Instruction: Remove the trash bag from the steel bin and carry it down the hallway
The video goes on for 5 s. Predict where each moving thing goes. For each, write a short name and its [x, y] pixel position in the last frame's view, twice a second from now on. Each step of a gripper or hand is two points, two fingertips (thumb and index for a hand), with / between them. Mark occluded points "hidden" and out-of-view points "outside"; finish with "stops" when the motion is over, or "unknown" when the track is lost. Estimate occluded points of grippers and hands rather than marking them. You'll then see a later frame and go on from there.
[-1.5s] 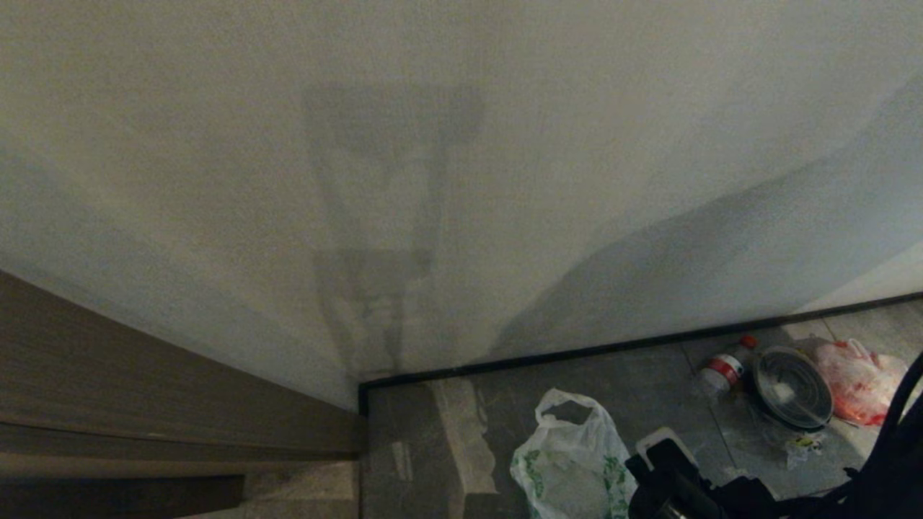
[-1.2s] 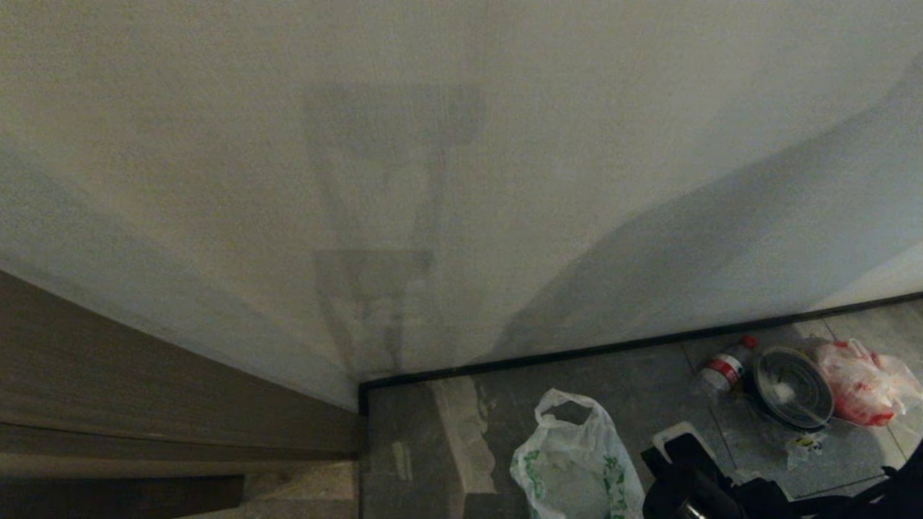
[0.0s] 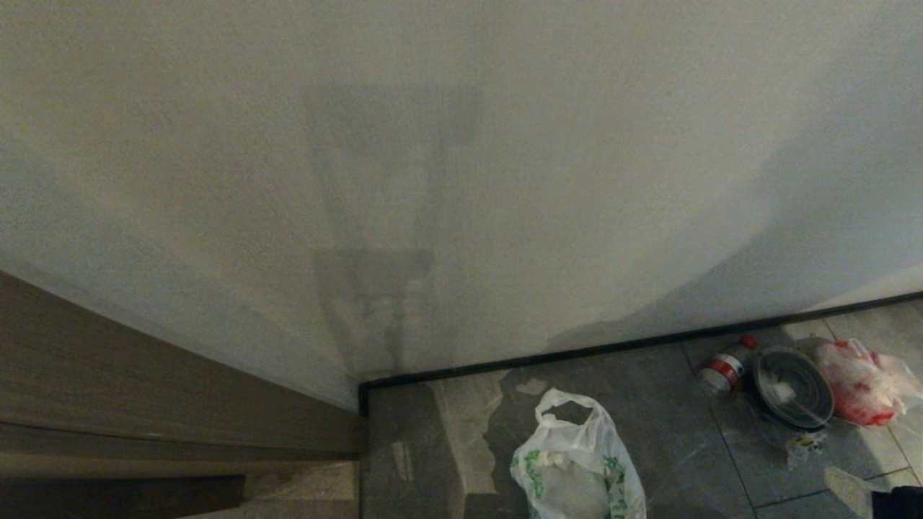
white plastic bag with green print: [577, 467] [577, 467] [577, 467] [577, 467] [577, 467] [577, 467] [576, 470] [597, 476] [667, 478] [737, 480] [675, 475]
human hand: outside outside outside outside outside outside outside outside outside [724, 458]/[731, 474] [719, 436]/[728, 455]
robot's right gripper: [826, 465]/outside outside outside outside outside stops

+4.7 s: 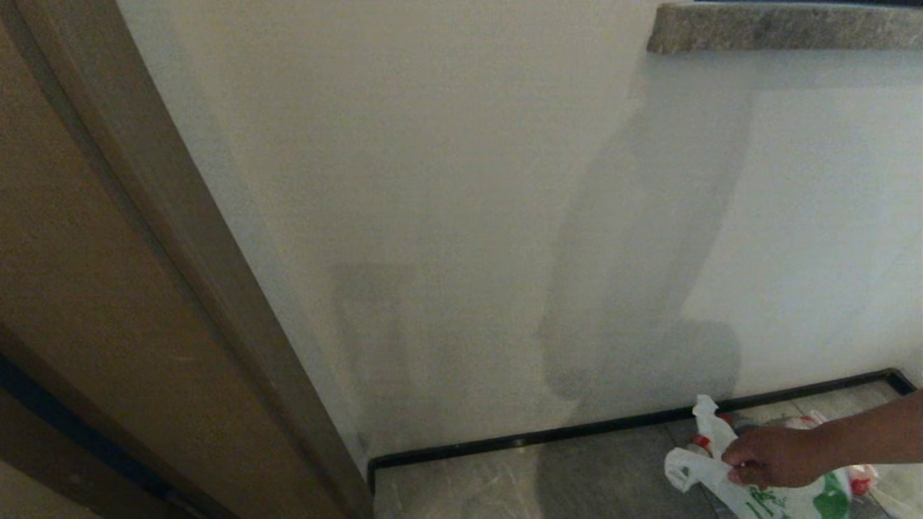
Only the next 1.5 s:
white plastic bag with green print: [760, 480] [659, 477] [664, 488] [671, 493]
human hand: [724, 458]/[731, 474] [715, 440]/[722, 459] [704, 471]/[702, 489] outside

